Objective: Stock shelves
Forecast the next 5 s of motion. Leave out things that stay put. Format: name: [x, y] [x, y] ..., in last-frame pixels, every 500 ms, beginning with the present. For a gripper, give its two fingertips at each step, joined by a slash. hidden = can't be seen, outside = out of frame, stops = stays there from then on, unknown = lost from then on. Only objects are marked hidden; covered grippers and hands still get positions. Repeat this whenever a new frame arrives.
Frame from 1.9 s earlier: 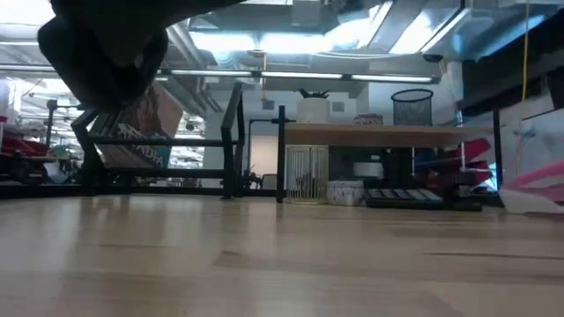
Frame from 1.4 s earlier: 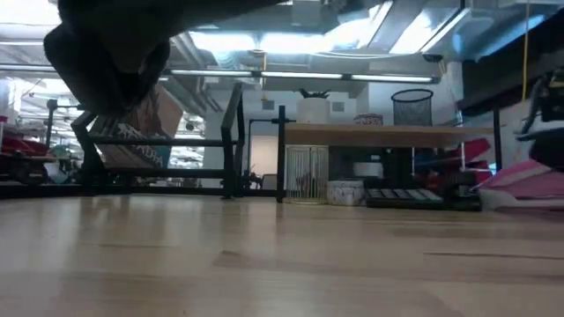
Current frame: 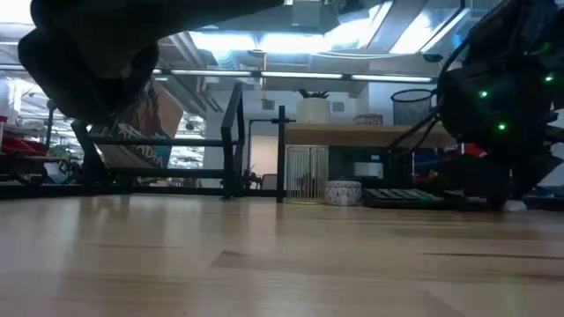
black mesh pen cup: [412, 112] [412, 112] [412, 112] [412, 112] [412, 112] [412, 112] [412, 112] [413, 112] [414, 110] [416, 77] hidden
left gripper: [284, 0]/[304, 0] [284, 4]/[307, 0] [284, 8]/[310, 0] [292, 18]/[321, 3] [331, 54]/[365, 20] [370, 89]/[408, 37] [400, 119]/[441, 53] [390, 121]/[433, 58] [384, 112]/[430, 43] [375, 63]/[413, 12] outside
right gripper: [441, 172]/[495, 204] [442, 168]/[498, 203] [444, 164]/[502, 202] [442, 154]/[498, 192] [428, 125]/[467, 147] [415, 96]/[436, 103] [405, 78]/[412, 72] [411, 98]/[416, 92] [410, 96]/[413, 93] [418, 53]/[422, 50] outside

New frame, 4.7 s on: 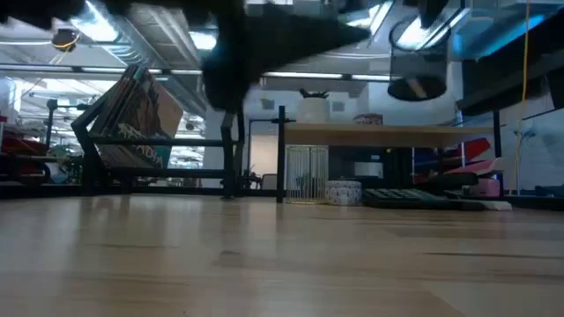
right gripper: [424, 28]/[428, 25] outside outside outside outside outside [315, 129]/[317, 117] [302, 155]/[310, 147] [300, 160]/[308, 154] [299, 155]/[305, 150] [304, 132]/[304, 126]

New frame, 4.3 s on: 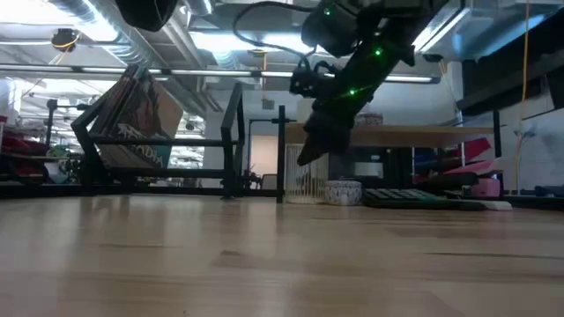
gold wire pen cup: [307, 174] [301, 173] [296, 172] [305, 166] [372, 136] [439, 107] hidden hidden hidden hidden hidden
right gripper: [298, 164]/[305, 159] [302, 141]/[305, 135] [306, 118]/[304, 112] [320, 95]/[316, 88] [372, 71]/[373, 63] [424, 47]/[431, 38] outside outside outside outside outside

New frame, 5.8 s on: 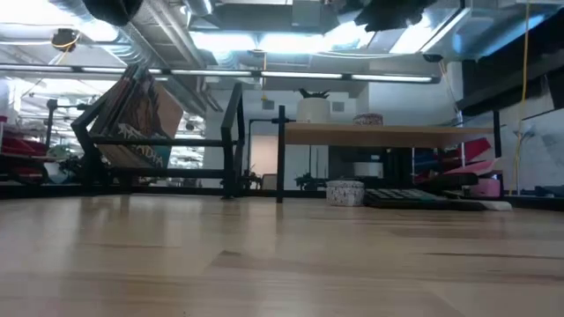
purple patterned round tin: [368, 122] [368, 122] [368, 122] [366, 122] [363, 122] [359, 122] [357, 122] [357, 122] [359, 107] [366, 75] [307, 72]
left gripper: outside [265, 47]/[309, 5] [265, 31]/[309, 2] [269, 25]/[310, 0] [274, 25]/[312, 0] [280, 25]/[315, 0] [282, 25]/[316, 0] [282, 25]/[316, 0] [281, 21]/[314, 0] [278, 11]/[311, 0] outside
right gripper: [355, 22]/[367, 30] [356, 33]/[365, 39] [362, 80]/[366, 75] [363, 104]/[367, 95] [361, 112]/[368, 105] [359, 120]/[370, 116] [355, 122]/[368, 119] [349, 121]/[365, 119] [345, 103]/[365, 101] [352, 67]/[371, 67] [288, 60]/[308, 61]

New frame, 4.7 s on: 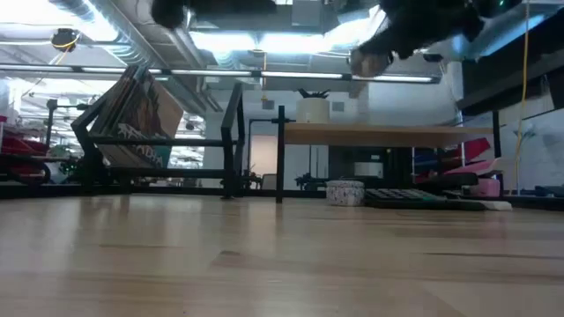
purple patterned round tin: [369, 62] [265, 79] [161, 97] [76, 131] [40, 176] [36, 188] stops
white patterned round tin: [345, 193] [345, 193] [345, 193] [345, 193] [345, 193] [345, 193] [345, 193] [345, 193] [340, 194] [334, 194] [329, 191]
right gripper: [354, 53]/[374, 53] [243, 65]/[264, 66] [132, 78]/[154, 80] [39, 102]/[62, 103] [22, 106]/[47, 112] [100, 77]/[127, 90] [212, 83]/[232, 88] [324, 90]/[337, 86] [324, 116]/[337, 117] [324, 143]/[338, 147] [323, 173]/[338, 169]

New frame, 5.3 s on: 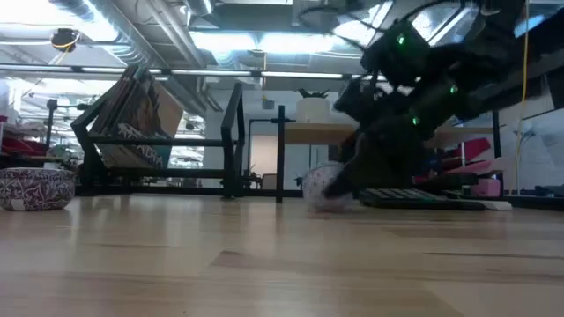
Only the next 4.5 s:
white patterned round tin: [328, 187] [286, 156] [139, 101] hidden hidden hidden hidden hidden hidden hidden
right gripper: [323, 194]/[338, 174] [280, 168]/[304, 139] [127, 120]/[160, 92] [0, 139]/[0, 115] [0, 178]/[0, 161] [18, 175]/[20, 161] [111, 118]/[119, 110] [203, 61]/[218, 59] outside [361, 60]/[372, 55]

